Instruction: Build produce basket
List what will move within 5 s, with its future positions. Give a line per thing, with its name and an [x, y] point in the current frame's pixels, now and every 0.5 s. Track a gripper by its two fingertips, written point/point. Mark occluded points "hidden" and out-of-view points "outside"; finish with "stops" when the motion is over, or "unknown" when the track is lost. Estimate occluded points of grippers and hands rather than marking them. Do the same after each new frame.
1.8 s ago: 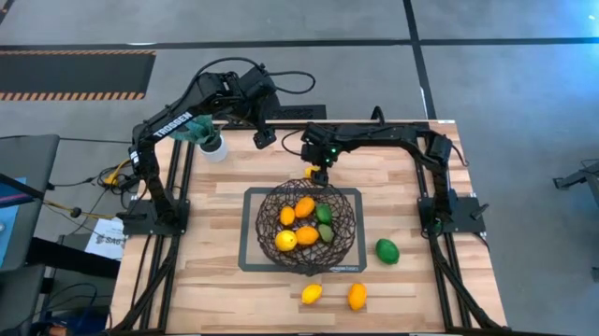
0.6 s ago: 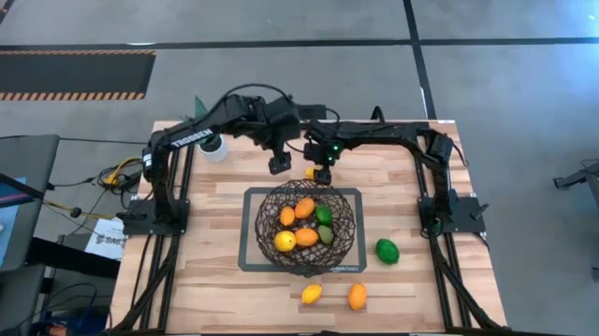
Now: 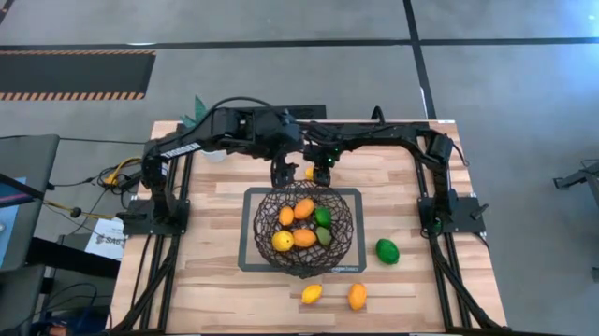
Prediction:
small yellow lemon: [313, 173] [314, 174] [322, 152] [316, 223] [307, 223] [307, 223] [308, 224] [308, 224] [310, 221] [314, 217] [314, 217]
small yellow lemon: [312, 293] [312, 293] [312, 293] [312, 293] [312, 293] [312, 293] [312, 293] [312, 293] [312, 293] [313, 294] [326, 293]
robot's left gripper: [294, 143]/[298, 165] [289, 141]/[294, 165] [281, 156]/[287, 179] [279, 183]/[283, 208] [276, 210]/[274, 237] [265, 237]/[263, 265] [293, 276]/[303, 298] [296, 305]/[309, 322] [302, 287]/[314, 302] [309, 289]/[318, 304] [306, 301]/[314, 316]
robot's right gripper: [313, 180]/[314, 170] [316, 175]/[317, 172] [323, 156]/[323, 152] [321, 225]/[321, 222] [311, 239]/[315, 226] [335, 216]/[346, 200] [374, 246]/[382, 226] [384, 260]/[390, 238] [383, 258]/[389, 237] stops

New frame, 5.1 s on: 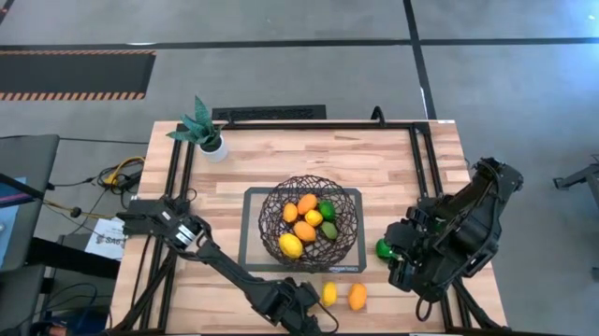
orange fruit: [357, 296] [357, 297] [358, 297] [358, 297] [358, 297] [355, 295] [352, 292] [349, 289] [348, 289] [352, 267] hidden
robot's left gripper: [309, 302]/[317, 317] [321, 293]/[329, 309] [320, 295]/[328, 311] [321, 294]/[329, 310] [322, 292]/[329, 308] [324, 283]/[331, 299] [325, 280]/[332, 296] [324, 289]/[331, 306] [329, 283]/[334, 302] [322, 281]/[327, 300] [319, 283]/[324, 302]
robot's right gripper: [380, 255]/[387, 233] [384, 259]/[391, 238] [396, 254]/[407, 238] [369, 279]/[378, 265] [361, 304]/[372, 292] [349, 295]/[361, 284] [348, 292]/[359, 281] [347, 292]/[358, 281] [348, 293]/[355, 287] [352, 292]/[356, 286] [341, 228]/[345, 222]

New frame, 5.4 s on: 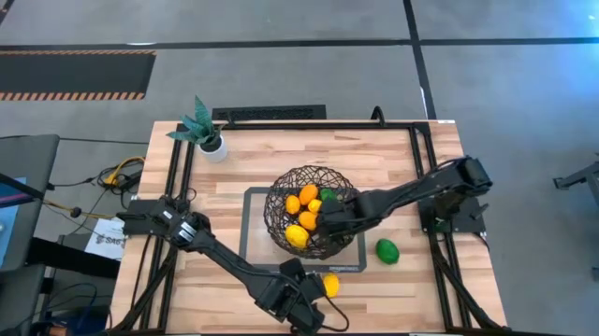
small yellow lemon: [330, 285] [330, 285] [330, 285] [330, 285] [331, 286] [328, 283] [326, 283] [312, 280] [305, 282] [312, 285] [316, 287]
robot's left gripper: [310, 284]/[316, 302] [297, 276]/[303, 294] [294, 272]/[299, 290] [297, 270]/[300, 289] [294, 268]/[297, 287] [294, 268]/[298, 287] [294, 267]/[298, 285] [293, 267]/[296, 286] [320, 283]/[314, 302] [327, 297]/[318, 314] [318, 289]/[308, 303]
robot's right gripper: [330, 229]/[336, 220] [322, 237]/[335, 218] [363, 269]/[365, 267] [343, 278]/[344, 278] [337, 283]/[337, 283] [342, 279]/[342, 279] [341, 282]/[341, 282] [319, 281]/[319, 281] [356, 272]/[357, 271] [371, 254]/[371, 254] [370, 263]/[371, 262]

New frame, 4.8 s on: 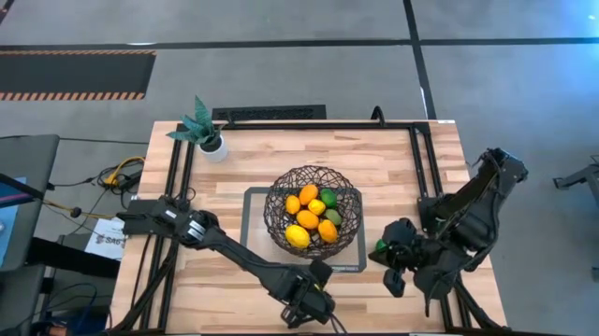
small yellow lemon: [316, 287] hidden hidden hidden hidden [303, 213] [304, 214] [321, 212] [325, 211] stops
robot's left gripper: [322, 287]/[312, 303] [319, 280]/[310, 295] [315, 281]/[311, 288] [313, 290]/[311, 298] [315, 209]/[318, 217] [313, 196]/[315, 203] [313, 206]/[314, 212] [319, 200]/[323, 217] [333, 219]/[335, 245] [321, 237]/[324, 265] [297, 219]/[301, 247]
robot's right gripper: [370, 258]/[370, 257] [371, 270]/[371, 269] [372, 274]/[373, 273] [373, 275]/[373, 274] [374, 272]/[374, 271] [381, 243]/[382, 243] [386, 239]/[386, 239] [392, 246]/[393, 245] [406, 249]/[409, 246] [400, 251]/[406, 244] [388, 240]/[396, 233]

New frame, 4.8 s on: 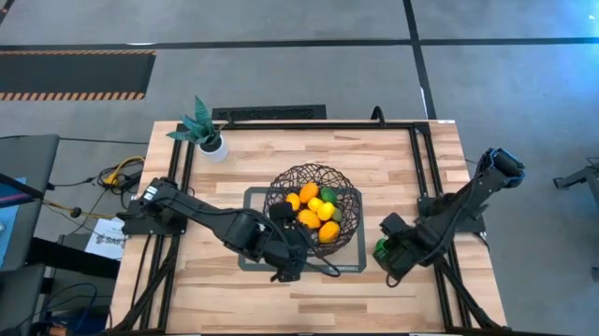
large green lime: [387, 251] [384, 252] [382, 253] [369, 260] [358, 270] [353, 277] stops
robot's left gripper: [302, 225]/[306, 253] [288, 214]/[293, 241] [286, 218]/[291, 246] stops
robot's right gripper: [390, 245]/[398, 239] [395, 238]/[404, 231] [397, 242]/[398, 241] [378, 252]/[379, 251] [370, 257]/[372, 255] [358, 265]/[365, 258] [354, 274]/[364, 262] [355, 271]/[364, 259] [354, 272]/[362, 260] [354, 275]/[361, 262] [347, 287]/[360, 269]

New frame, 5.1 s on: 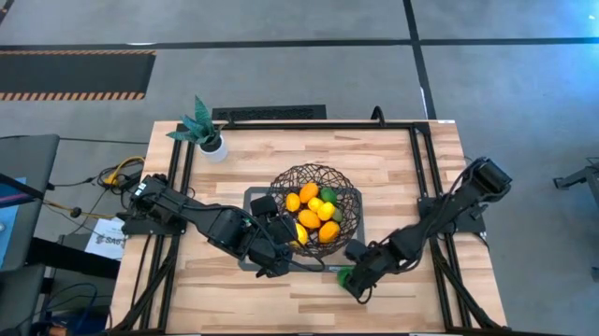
large green lime: [349, 278] [345, 280] [344, 281] [343, 281] [339, 282] [331, 259] [322, 230] hidden hidden [298, 194] [294, 210]
robot's left gripper: [285, 220]/[291, 247] [285, 220]/[291, 247] [285, 220]/[291, 247] [285, 220]/[291, 247] [285, 220]/[291, 247] [285, 220]/[291, 247] [299, 222]/[305, 250] [272, 201]/[281, 228] [226, 179]/[239, 207] [218, 171]/[229, 196] [224, 162]/[232, 187]
robot's right gripper: [344, 287]/[356, 269] [342, 291]/[355, 273] [344, 292]/[355, 275] [345, 290]/[354, 277] [345, 288]/[350, 278] [334, 297]/[338, 285] [328, 243]/[334, 230] [334, 208]/[341, 197] [310, 204]/[316, 193] [299, 204]/[304, 194] [298, 210]/[302, 202]

